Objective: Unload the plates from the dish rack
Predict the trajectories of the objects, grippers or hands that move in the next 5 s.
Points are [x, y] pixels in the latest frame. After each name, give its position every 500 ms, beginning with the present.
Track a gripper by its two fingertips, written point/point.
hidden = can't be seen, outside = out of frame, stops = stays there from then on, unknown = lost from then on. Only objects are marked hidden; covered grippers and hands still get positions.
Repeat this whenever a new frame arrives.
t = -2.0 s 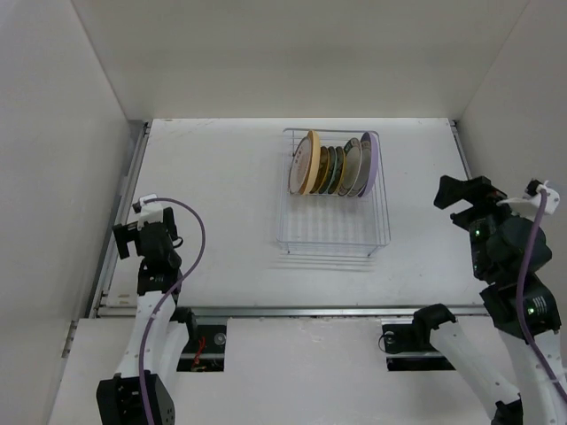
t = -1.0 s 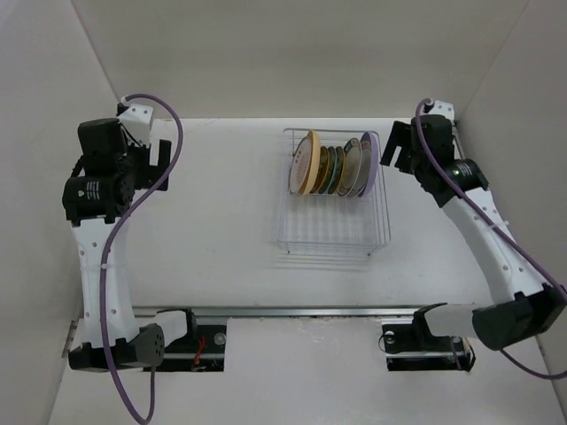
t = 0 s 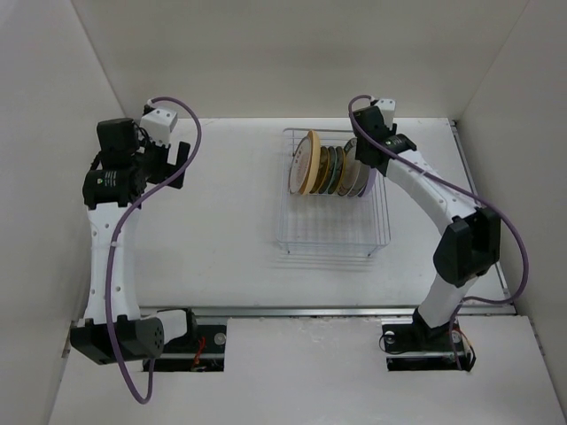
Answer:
white wire dish rack: [333, 192] [333, 192] [335, 193] [337, 196] [346, 200] stops
purple plate: [368, 165] [368, 165] [373, 165] [381, 163] [383, 147] [385, 133] [301, 180] [282, 187] [273, 173] [237, 164] [236, 191]
white plate with green lettered rim: [359, 168] [359, 168] [362, 170] [368, 173] [371, 179] stops
white plate with green lettered rim: [349, 166] [349, 166] [352, 168] [358, 171] [361, 177] stops
small yellow patterned plate: [337, 170] [337, 170] [341, 172] [350, 175] [353, 179] stops
small teal patterned plate: [329, 170] [329, 170] [333, 172] [341, 174] [346, 178] stops
small yellow patterned plate: [320, 170] [320, 170] [324, 171] [333, 173] [338, 176] stops
large pale orange plate: [309, 163] [309, 163] [312, 164] [320, 165] [329, 167] stops
white plate with red pattern: [300, 166] [300, 166] [304, 166] [314, 167] [320, 169] stops
robot's left gripper: [144, 159]/[182, 170] [154, 157]/[190, 170] [154, 153]/[191, 165] [162, 166]/[199, 178] [165, 173]/[202, 186] [194, 174]/[223, 186] [241, 177]/[263, 182] [254, 182]/[256, 182] [244, 175]/[246, 175] [212, 176]/[214, 175] [212, 201]/[214, 199]
robot's right gripper: [369, 151]/[384, 153] [377, 152]/[381, 152] [388, 153]/[390, 153] [403, 142]/[405, 142] [426, 140]/[427, 140] [441, 131]/[441, 131] [332, 170]/[333, 170] [312, 174]/[313, 173] [302, 157]/[326, 157] [388, 152]/[409, 164] [400, 181]/[412, 186]

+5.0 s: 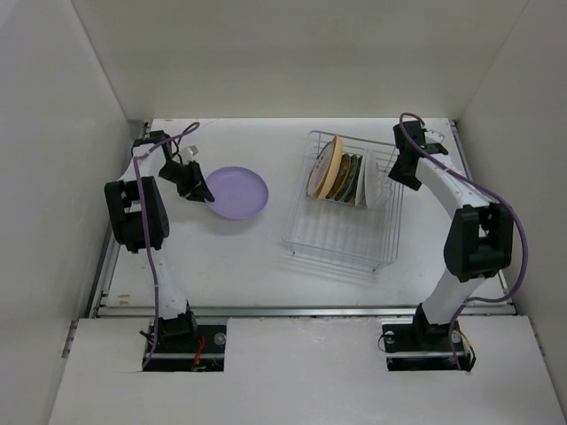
white wire dish rack: [346, 200] [346, 193] [346, 183] stops
white plate with green lettered rim: [371, 179] [370, 171] [366, 159] [366, 159] [366, 159] [367, 159] [369, 159] [384, 134] hidden [245, 227] [233, 260]
white plate with green lettered rim: [361, 177] [361, 170] [359, 158] stops
small yellow patterned plate: [353, 179] [353, 172] [352, 162] stops
small teal patterned plate: [346, 178] [346, 171] [344, 161] stops
small yellow patterned plate: [338, 176] [338, 169] [336, 161] stops
large pale orange plate: [329, 167] [328, 160] [325, 153] stops
white plate with red pattern: [320, 169] [319, 162] [316, 155] stops
robot's left gripper: [212, 201]/[214, 199] [200, 206]/[209, 201] [191, 207]/[205, 200] [184, 198]/[199, 193] [175, 184]/[192, 182] [174, 188]/[191, 186] [173, 188]/[190, 186] [170, 182]/[189, 180] [146, 182]/[170, 180] [124, 196]/[151, 192] [121, 196]/[150, 193]
robot's right gripper: [400, 181]/[412, 186] [402, 173]/[402, 173] [382, 144]/[400, 145] [397, 118]/[424, 125] [366, 151]/[388, 153] [361, 160]/[380, 161] [370, 160]/[373, 160] [406, 133]/[406, 133] [343, 140]/[343, 140] [256, 241]/[256, 241] [242, 245]/[258, 235]

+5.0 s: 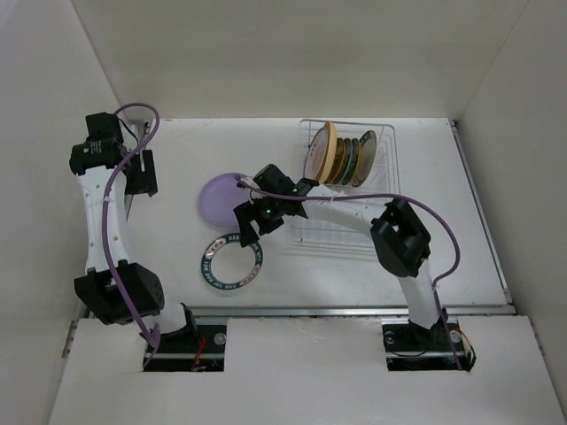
white plate with green lettered rim: [232, 261] [234, 262] [234, 262] [234, 262] [234, 262] [234, 262] [234, 262] [234, 262] [234, 262] [228, 271] [227, 273]
white plate with green lettered rim: [363, 158] [363, 158] [363, 158] [363, 158] [363, 158] [363, 158] [363, 158] [382, 135] [304, 176] [247, 245] [230, 268]
robot's left gripper: [121, 196]/[150, 193] [140, 176]/[168, 173] [152, 201]/[183, 199] [154, 226]/[190, 229] [152, 236]/[190, 240] [148, 223]/[185, 226] [146, 206]/[182, 206] [155, 206]/[189, 205] [145, 198]/[182, 197] [129, 202]/[168, 197] [134, 201]/[172, 196]
robot's right gripper: [242, 245]/[258, 235] [264, 189]/[291, 179] [367, 187]/[396, 205] [377, 212]/[403, 234] [372, 213]/[397, 229] [384, 134]/[404, 146] [371, 150]/[382, 155] [393, 140]/[393, 140] [323, 167]/[323, 166] [243, 246]/[243, 246] [237, 263]/[255, 251]

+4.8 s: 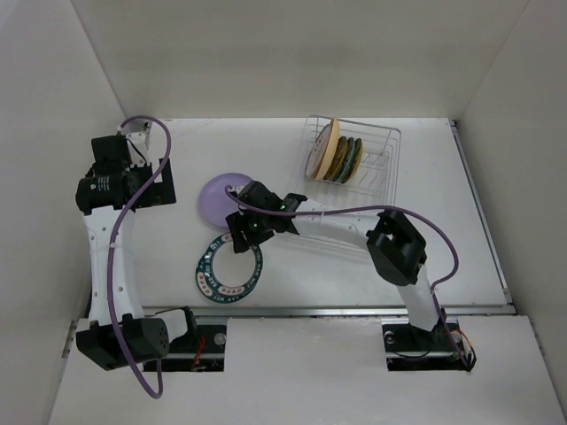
white wire dish rack: [343, 182] [343, 182] [343, 182] [344, 181] [346, 175] [346, 168] stops
small yellow patterned plate: [353, 161] [353, 161] [353, 161] [353, 160] [352, 154] [347, 146] [346, 143] [346, 143] [350, 140] [375, 101] [320, 135]
small teal patterned plate: [345, 159] [345, 159] [345, 159] [345, 159] [344, 153] [339, 146] [337, 143] [337, 143] [337, 143] [337, 143] hidden
small yellow patterned plate: [336, 158] [336, 158] [336, 158] [336, 158] [336, 152] [331, 146] [330, 143] [330, 143] [330, 143] [330, 143] hidden
large pale orange plate: [326, 150] [326, 150] [326, 150] [327, 149] [326, 144] [322, 138] [320, 136] [320, 136] [320, 136] [320, 136] hidden
white plate with red pattern: [318, 151] [318, 151] [318, 151] [319, 150] [318, 146] [313, 141] [311, 139] [311, 139] [311, 139] [311, 139] hidden
robot's left gripper: [132, 201]/[171, 196] [137, 202]/[175, 197] [146, 200]/[183, 198] [148, 198]/[184, 197] [151, 198]/[186, 198] [151, 200]/[186, 199] [152, 200]/[186, 199] [152, 200]/[186, 199] [151, 200]/[186, 199] [152, 199]/[187, 198] [159, 197]/[193, 198]
robot's right gripper: [236, 251]/[250, 244] [239, 265]/[259, 251] [351, 165]/[382, 174] [392, 200]/[409, 205] [398, 183]/[398, 183] [386, 156]/[409, 152] [372, 108]/[392, 111] [351, 140]/[360, 142] [356, 140]/[357, 140] [395, 97]/[396, 98] [337, 128]/[338, 128]

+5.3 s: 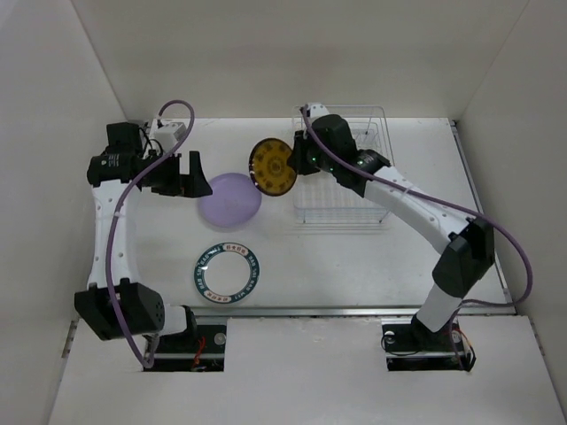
small yellow patterned plate: [273, 166] [249, 183] [240, 185] [238, 169] [204, 166] [163, 185] [165, 202] [172, 208] stops
robot's left gripper: [184, 188]/[212, 191] [214, 182]/[232, 185] [227, 187]/[228, 187] [222, 172]/[224, 172] [187, 168]/[188, 167] [149, 199]/[151, 198] [148, 210]/[150, 208] [154, 224]/[160, 216] [142, 215]/[155, 204] [133, 204]/[149, 193] [130, 201]/[148, 191]
robot's right gripper: [288, 161]/[290, 160] [261, 175]/[261, 175] [256, 180]/[257, 180] [251, 178]/[265, 173] [265, 155]/[287, 150] [282, 166]/[305, 162] [293, 171]/[316, 167] [297, 170]/[322, 169] [355, 126]/[375, 134] [346, 140]/[358, 143] [346, 143]/[348, 143]

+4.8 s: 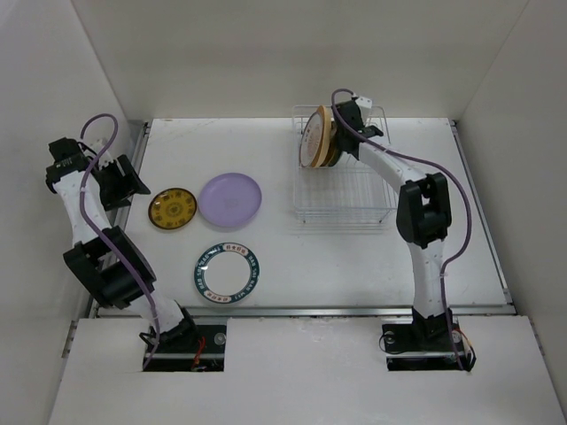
small teal patterned plate: [337, 143] [351, 121] [339, 124] [240, 200] [228, 205] [221, 205] [167, 201] [174, 207] stops
robot's left gripper: [131, 202]/[148, 192] [131, 197]/[151, 186] [173, 196]/[195, 191] [197, 194]/[219, 193] [211, 199]/[213, 199] [201, 203]/[202, 203] [148, 206]/[150, 205] [146, 219]/[162, 206] [132, 208]/[155, 197] [133, 207]/[160, 199] [137, 206]/[164, 199]
robot's right gripper: [345, 143]/[348, 144] [366, 119]/[367, 119] [353, 127]/[355, 127] [253, 196]/[254, 195] [242, 200]/[242, 200] [232, 192]/[246, 189] [249, 172]/[270, 170] [257, 173]/[279, 170] [309, 129]/[337, 134] [339, 125]/[358, 132] [339, 141]/[340, 141]

